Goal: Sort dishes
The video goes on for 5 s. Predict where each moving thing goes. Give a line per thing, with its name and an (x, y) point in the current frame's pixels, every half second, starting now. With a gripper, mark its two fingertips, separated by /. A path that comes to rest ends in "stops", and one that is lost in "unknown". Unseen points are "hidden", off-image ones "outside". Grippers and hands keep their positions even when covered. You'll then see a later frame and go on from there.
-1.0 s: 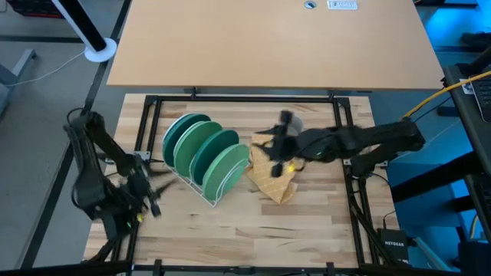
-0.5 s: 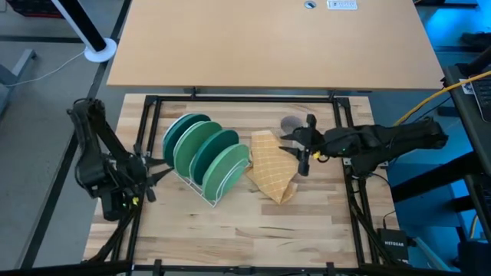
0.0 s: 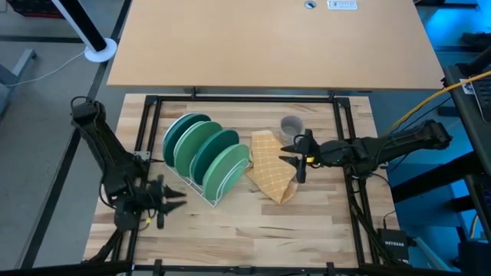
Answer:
robot's left gripper: (186, 195)/(186, 200) (198, 207)/(196, 214) (178, 186)/(176, 194) (172, 199)/(168, 205) (181, 189)/(178, 196) (189, 176)/(187, 182) (192, 169)/(191, 175) stops
robot's right gripper: (279, 157)/(280, 150) (287, 161)/(286, 153) (300, 157)/(299, 149) (298, 161)/(297, 155) (297, 163)/(296, 157) stops

